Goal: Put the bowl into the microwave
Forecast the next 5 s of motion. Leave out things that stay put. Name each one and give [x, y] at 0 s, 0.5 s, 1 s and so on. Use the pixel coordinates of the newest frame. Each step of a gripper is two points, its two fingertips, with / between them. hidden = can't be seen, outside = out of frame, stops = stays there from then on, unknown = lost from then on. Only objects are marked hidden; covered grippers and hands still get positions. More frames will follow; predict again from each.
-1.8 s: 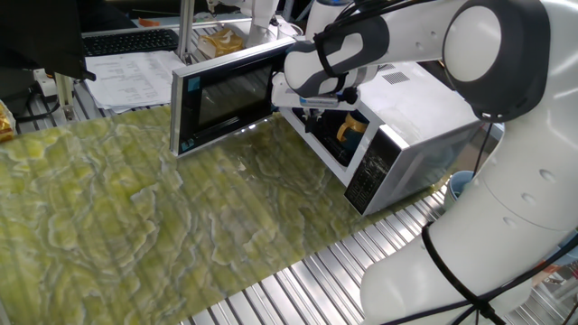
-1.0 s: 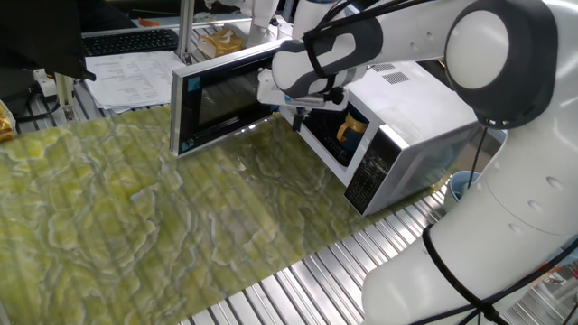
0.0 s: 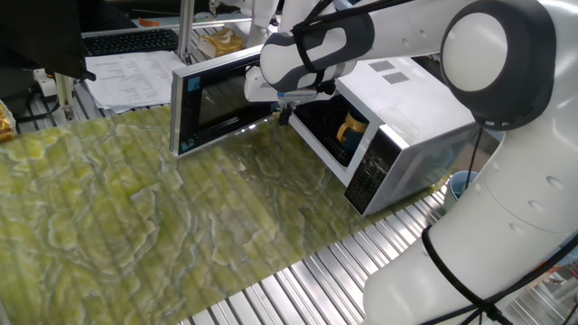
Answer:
gripper: [283, 123]/[283, 123] [280, 122]/[280, 122] [265, 108]/[265, 108] [254, 89]/[254, 89] [252, 89]/[252, 89] [251, 87]/[251, 87] [243, 80]/[243, 80] [226, 61]/[226, 61] [218, 58]/[218, 58] [216, 55]/[216, 55] [211, 54]/[211, 54]

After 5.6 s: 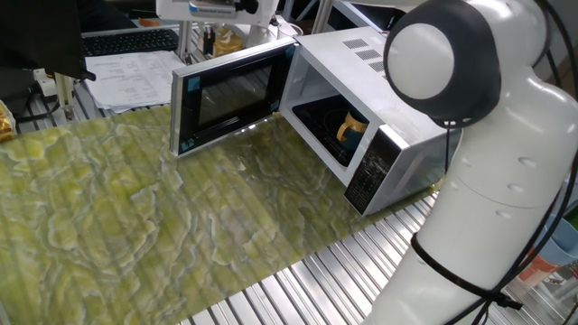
microwave door: [233, 96] [233, 96] [233, 96] [233, 96] [233, 96] [233, 96] [233, 96] [233, 96] [235, 98] [241, 102] [252, 108]
gripper: [208, 52]/[208, 52] [206, 51]/[206, 51] [206, 51]/[206, 51] [203, 50]/[203, 50] [202, 51]/[202, 51] [203, 52]/[203, 52] [205, 53]/[205, 53] [205, 56]/[205, 56] [211, 63]/[211, 63] [225, 67]/[225, 67] [238, 73]/[238, 73]

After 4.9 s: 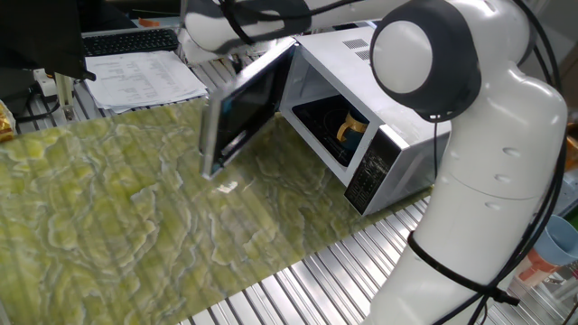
microwave door: [249, 107] [261, 112] [271, 115] [279, 116] [281, 116] [281, 116] [278, 116] [278, 116] [280, 116] [290, 118] [299, 118]
gripper: [236, 72]/[236, 72] [250, 80]/[250, 80] [266, 84]/[266, 84] [271, 87]/[271, 87] [278, 87]/[278, 87] [278, 87]/[278, 87] [276, 89]/[276, 89] [275, 92]/[275, 92] [275, 100]/[275, 100] [290, 111]/[290, 111] [304, 111]/[304, 111]

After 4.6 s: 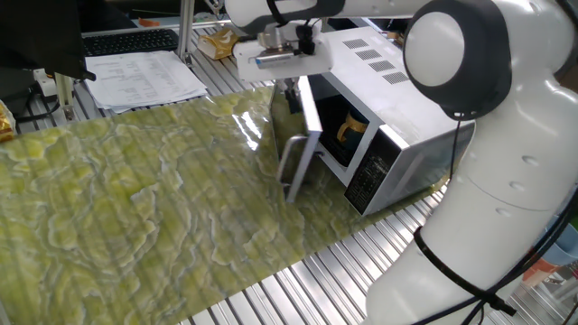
microwave door: [293, 118] [301, 118] [310, 118] [312, 118] stops
gripper: [293, 112]/[293, 112] [307, 110]/[307, 110] [320, 105]/[320, 105] [327, 103]/[327, 103] [320, 106]/[320, 106] [307, 119]/[307, 119] [303, 123]/[303, 123] [302, 124]/[302, 124] [308, 137]/[308, 137] [325, 142]/[325, 142] [329, 145]/[329, 145]

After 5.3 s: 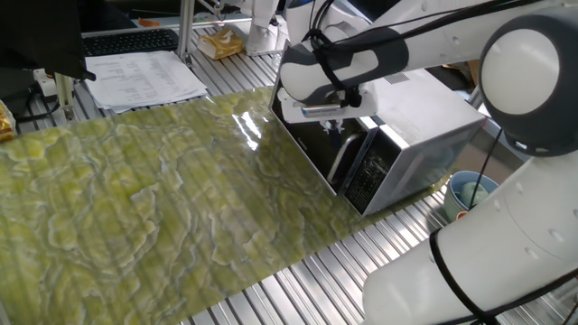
gripper: [336, 146]/[336, 146] [345, 144]/[345, 144] [348, 139]/[348, 139] [336, 130]/[336, 130] [321, 111]/[321, 111] [313, 101]/[313, 101] [306, 96]/[306, 96] [304, 95]/[304, 95] [305, 93]/[305, 93] [305, 93]/[305, 93] [291, 92]/[291, 92]

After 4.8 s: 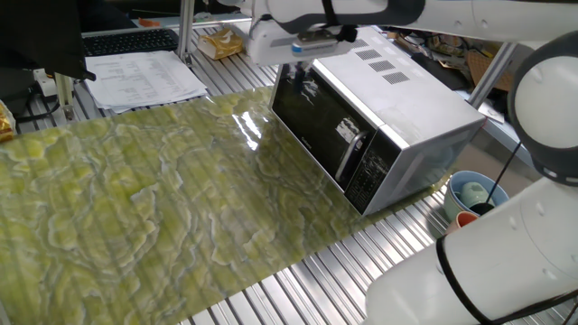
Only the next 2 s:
gripper: [297, 92]/[297, 92] [273, 96]/[273, 96] [248, 109]/[248, 109] [238, 124]/[238, 124] [248, 119]/[248, 119]

